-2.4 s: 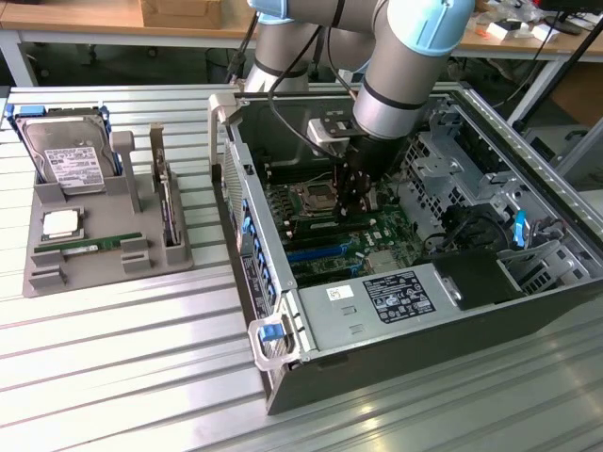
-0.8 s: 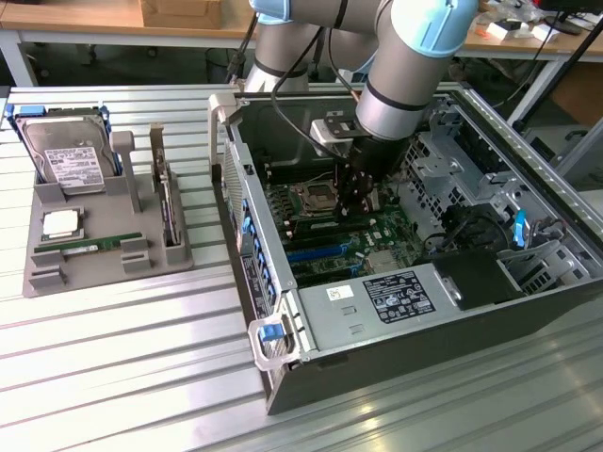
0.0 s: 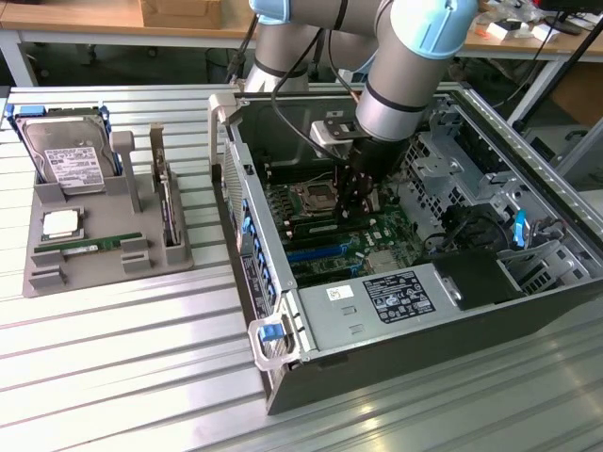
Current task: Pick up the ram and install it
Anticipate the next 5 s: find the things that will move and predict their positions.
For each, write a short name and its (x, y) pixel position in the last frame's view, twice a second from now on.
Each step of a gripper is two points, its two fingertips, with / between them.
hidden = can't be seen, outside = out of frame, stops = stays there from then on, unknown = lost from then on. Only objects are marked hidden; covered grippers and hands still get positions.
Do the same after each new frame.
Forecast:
gripper: (341, 217)/(343, 221) (344, 209)/(346, 214) (346, 211)/(346, 211) (357, 210)/(357, 210) (377, 207)/(377, 207) (390, 205)/(390, 205) (400, 200)/(400, 200) (408, 186)/(408, 186) (408, 185)/(408, 186) (408, 185)/(408, 186) (392, 191)/(392, 191)

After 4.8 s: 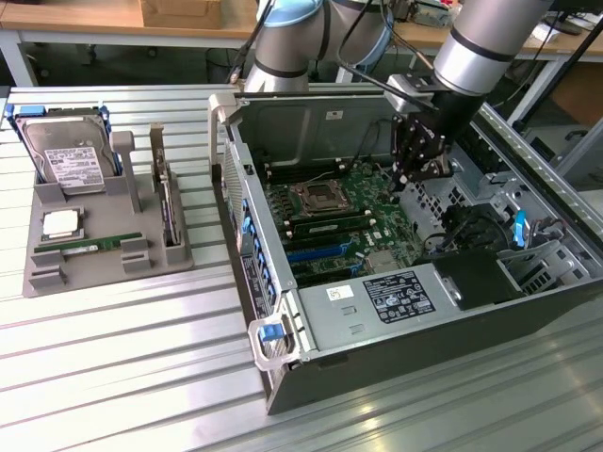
gripper: (397, 188)/(397, 188) (386, 197)/(387, 197) (377, 206)/(377, 206) (374, 211)/(374, 211) (372, 215)/(372, 215) (375, 210)/(375, 210) (353, 212)/(353, 212) (326, 216)/(326, 216) (309, 221)/(309, 221) (306, 225)/(306, 225) (306, 226)/(306, 226)

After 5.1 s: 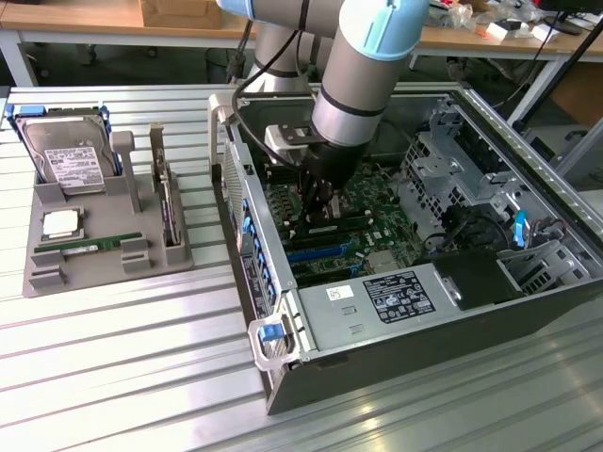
gripper: (307, 224)/(307, 224) (325, 218)/(326, 218) (351, 214)/(351, 214) (369, 211)/(369, 211) (392, 208)/(392, 208) (402, 191)/(402, 191) stops

